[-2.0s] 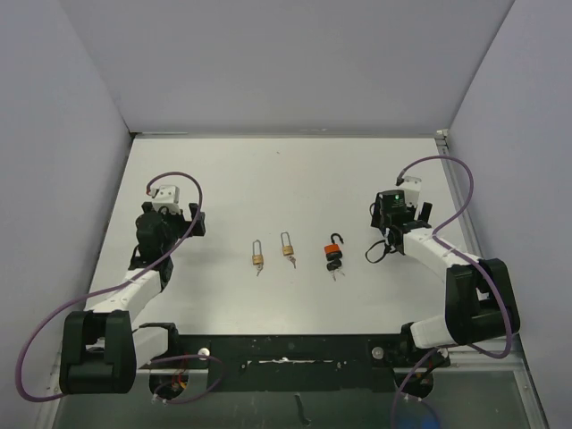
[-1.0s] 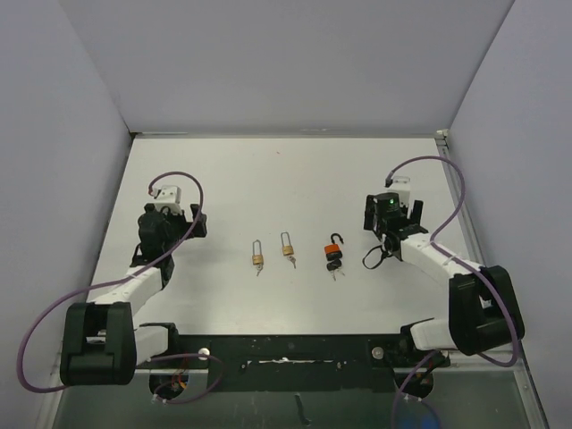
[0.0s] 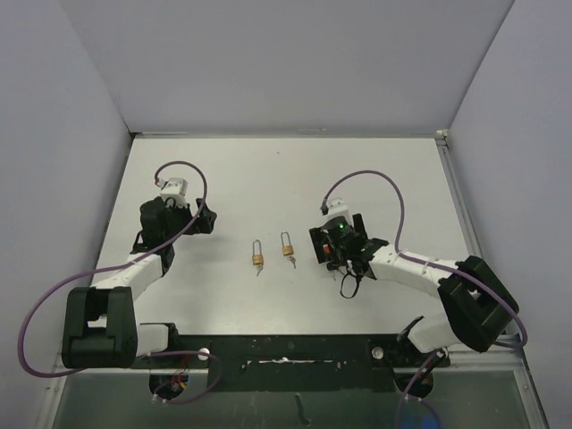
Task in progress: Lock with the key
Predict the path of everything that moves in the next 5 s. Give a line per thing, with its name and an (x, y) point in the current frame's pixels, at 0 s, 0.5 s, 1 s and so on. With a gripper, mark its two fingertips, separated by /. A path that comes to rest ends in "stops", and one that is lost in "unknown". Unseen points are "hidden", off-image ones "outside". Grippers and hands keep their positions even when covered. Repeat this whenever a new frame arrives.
orange padlock: (333, 248) hidden hidden (333, 248) hidden hidden (316, 206) (306, 220) (300, 230) (299, 235) (297, 239)
black-headed keys: (335, 268) (335, 268) (335, 268) (335, 268) (334, 267) (331, 262) (335, 233) hidden hidden (315, 256) (314, 259)
robot's left gripper: (187, 212)/(215, 214) (188, 211)/(217, 213) (188, 211)/(217, 213) (188, 211)/(216, 213) (188, 211)/(216, 213) (186, 210)/(215, 212) (207, 199)/(234, 207) (243, 192)/(260, 213) (272, 214)/(273, 241) (279, 219)/(280, 241) (284, 223)/(284, 239)
robot's right gripper: (323, 250)/(353, 239) (312, 254)/(340, 241) (321, 253)/(350, 244) (324, 254)/(352, 247) (327, 256)/(338, 252) (318, 245)/(331, 239) (313, 217)/(324, 209) (307, 233)/(313, 221) (304, 243)/(304, 229) (302, 249)/(301, 235) (297, 257)/(297, 243)

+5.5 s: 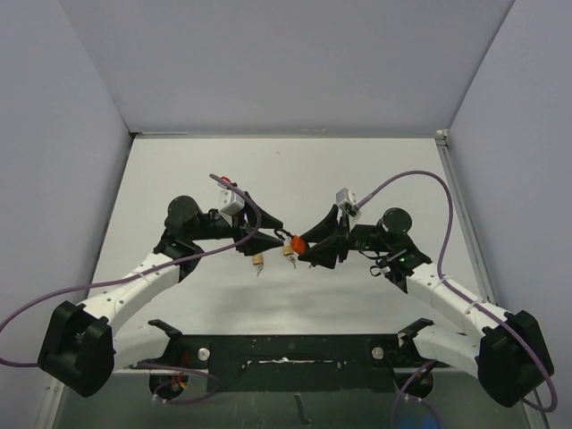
orange padlock: (295, 242) (295, 243) (295, 242) (292, 231) (290, 222) (293, 229) stops
black-headed keys: (312, 263) (312, 263) (311, 262) (306, 242) (303, 241) (303, 255) (304, 247) (306, 246) (299, 255) (299, 254) (304, 253)
robot's left gripper: (283, 225)/(284, 241) (285, 229)/(285, 238) (286, 232)/(286, 235) (286, 221)/(286, 224) (283, 212)/(283, 216) (295, 222)/(295, 225) stops
robot's right gripper: (298, 255)/(299, 240) (298, 255)/(298, 241) (298, 255)/(298, 241) (299, 254)/(302, 219) (300, 246)/(308, 209) (295, 245)/(301, 208) (292, 248)/(296, 211) (286, 253)/(291, 217) (286, 249)/(291, 221) (286, 246)/(289, 226) (282, 242)/(283, 229)

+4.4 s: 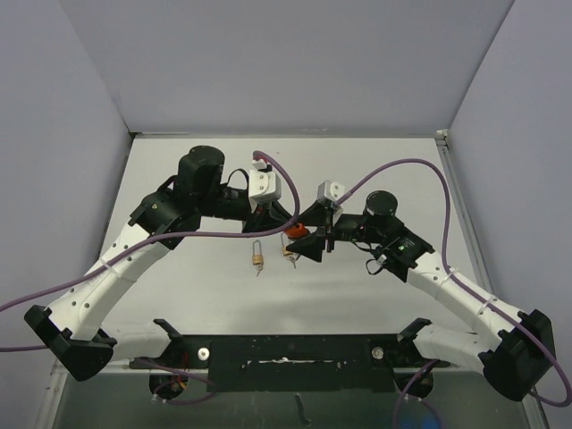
orange padlock: (296, 230) (294, 229) (294, 229) (300, 227) (307, 219) (305, 223) (303, 225) (303, 225) (302, 228) stops
black-headed keys: (298, 254) (303, 253) (306, 253) (305, 250) (318, 243) (315, 246) (310, 249) (308, 249) (307, 251) stops
robot's left gripper: (293, 220)/(293, 224) (293, 220)/(293, 224) (292, 220)/(293, 224) (288, 209)/(289, 228) (280, 207)/(283, 220) (286, 210)/(288, 218) (287, 211)/(290, 224) (293, 210)/(297, 228) (295, 207)/(297, 223) (295, 210)/(297, 224) (296, 215)/(297, 222)
robot's right gripper: (286, 247)/(290, 224) (283, 245)/(285, 226) (282, 242)/(282, 232) (285, 244)/(286, 234) (297, 233)/(297, 223) (294, 242)/(293, 232) (294, 241)/(293, 232) (293, 241)/(292, 232) (292, 244)/(290, 235) stops

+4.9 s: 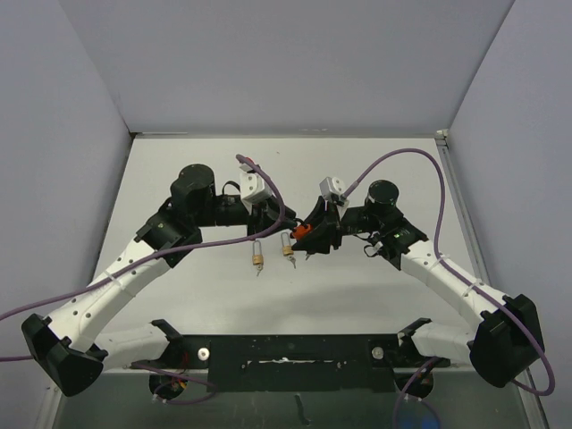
orange padlock: (302, 231) (301, 229) (302, 226) (302, 222) (302, 220) (303, 219) (302, 209) (302, 201) (309, 208) hidden (308, 265)
black-headed keys: (308, 254) (311, 251) (311, 248) (310, 245) (311, 245) (314, 244) (314, 234) (314, 226) (321, 233) (328, 253) (321, 276)
robot's left gripper: (296, 215)/(297, 222) (297, 218)/(297, 221) (299, 215)/(299, 218) (299, 214)/(299, 217) (296, 212)/(297, 216) (299, 212)/(300, 215) (302, 206)/(303, 209) (303, 195)/(304, 198) (312, 207)/(312, 211) (318, 229)/(319, 232) (315, 238)/(315, 241)
robot's right gripper: (292, 246)/(290, 237) (291, 245)/(290, 235) (291, 240)/(291, 231) (290, 236)/(290, 226) (290, 233)/(289, 223) (292, 232)/(292, 223) (292, 226)/(293, 217) (290, 214)/(290, 204) (298, 225)/(296, 214) (300, 234)/(302, 224) (300, 247)/(302, 236)

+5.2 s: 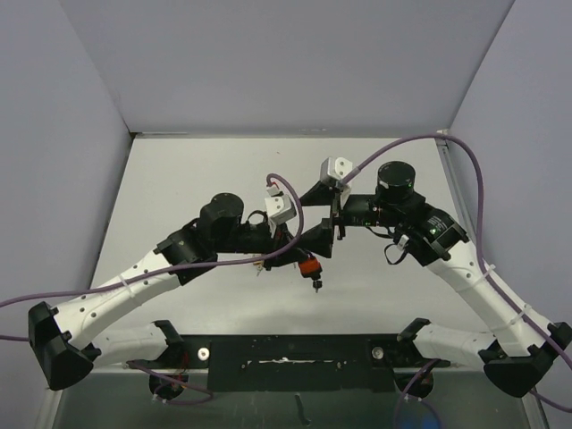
orange padlock: (308, 265) (297, 246) (296, 241) (299, 240) (302, 239) (302, 235) (299, 231) (288, 206) (296, 207) (314, 229) (325, 232)
black-headed keys: (316, 283) (300, 265) (304, 260) (309, 259) (312, 258) (313, 254) (311, 253) (315, 252) (329, 238) (344, 226) (350, 236)
robot's left gripper: (307, 252)/(308, 255) (291, 230)/(292, 233) (293, 231)/(294, 233) (294, 227)/(295, 229) (297, 225)/(297, 228) (298, 224)/(298, 227) (294, 216)/(295, 219) (268, 182)/(269, 185) (290, 193)/(291, 195) (315, 219)/(316, 220) (324, 223)/(326, 224)
robot's right gripper: (291, 242)/(296, 203) (303, 254)/(318, 220) (315, 241)/(327, 216) (312, 255)/(316, 226) (309, 252)/(312, 228) (305, 250)/(305, 237) (301, 246)/(302, 243) (304, 254)/(304, 251) (329, 224)/(331, 222) (345, 219)/(348, 218) (350, 227)/(353, 227)

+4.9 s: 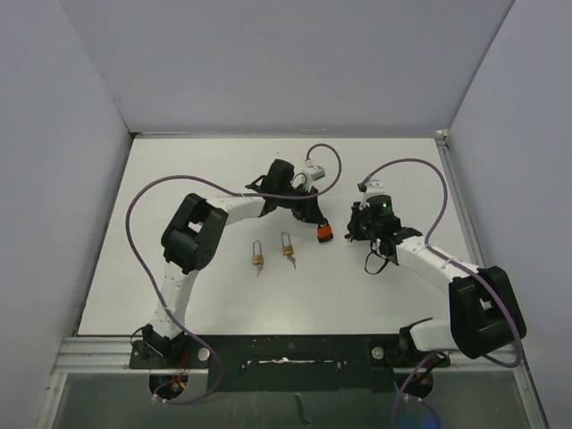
robot's left gripper: (324, 221)/(325, 222) (323, 222)/(326, 224) (318, 204)/(325, 209) (302, 204)/(310, 207) (280, 201)/(291, 205) (251, 215)/(266, 220) (235, 224)/(252, 227) stops
robot's right gripper: (350, 227)/(353, 227) (347, 229)/(349, 229) (342, 225)/(353, 225) (348, 196)/(379, 197) (330, 214)/(362, 211) (300, 242)/(322, 232) (284, 251)/(304, 240) (282, 252)/(300, 243) (275, 255)/(293, 244) (280, 254)/(296, 246) (284, 252)/(295, 247)

